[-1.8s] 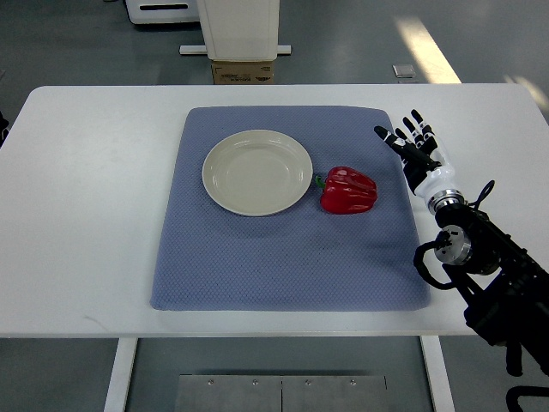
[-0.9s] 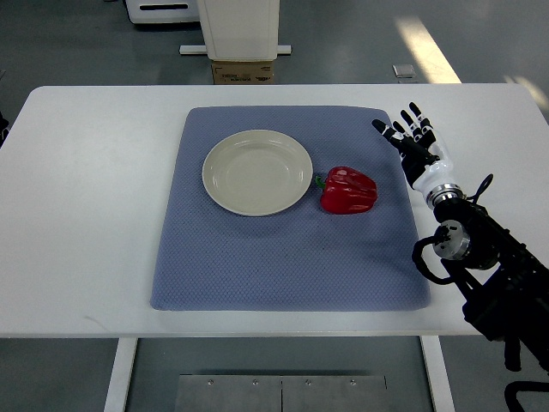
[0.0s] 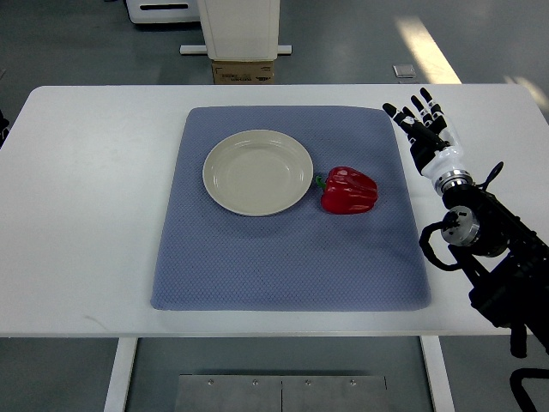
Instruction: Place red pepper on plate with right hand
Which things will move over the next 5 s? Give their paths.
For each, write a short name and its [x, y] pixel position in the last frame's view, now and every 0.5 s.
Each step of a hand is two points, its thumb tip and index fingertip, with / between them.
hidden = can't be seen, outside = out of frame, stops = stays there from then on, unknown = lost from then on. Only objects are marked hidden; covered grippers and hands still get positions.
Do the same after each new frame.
red bell pepper: [347, 190] [347, 190] [347, 190] [347, 190] [347, 190] [347, 190] [347, 190] [347, 190] [348, 189] [349, 188] [332, 175]
right robot hand: [384, 106]/[422, 89] [380, 101]/[417, 83] [368, 108]/[395, 78] [350, 125]/[363, 73] [333, 143]/[330, 67] [334, 165]/[322, 91] [340, 190]/[320, 121] [345, 212]/[318, 150] [345, 212]/[321, 158] [344, 211]/[323, 164] [327, 199]/[308, 155]

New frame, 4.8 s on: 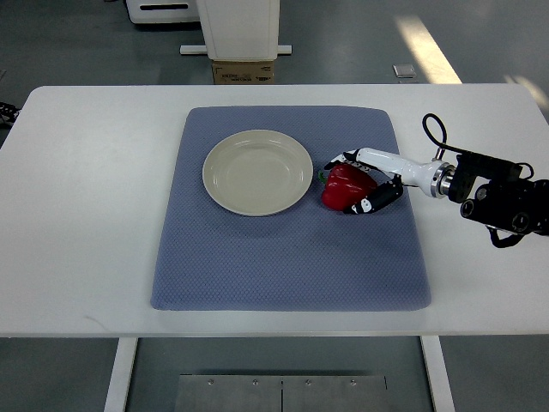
red bell pepper: [349, 187] [309, 158] [268, 128] [252, 140] [252, 160] [255, 174] [261, 175] stops
right robot hand: [344, 211]/[325, 168] [302, 183]/[285, 137] [260, 154]/[244, 105] [244, 166]/[229, 118] [243, 184]/[229, 137] [247, 198]/[234, 153] [254, 199]/[241, 135] [256, 168]/[251, 93] [257, 141]/[271, 69] [303, 99]/[332, 47] [349, 57]/[393, 25]

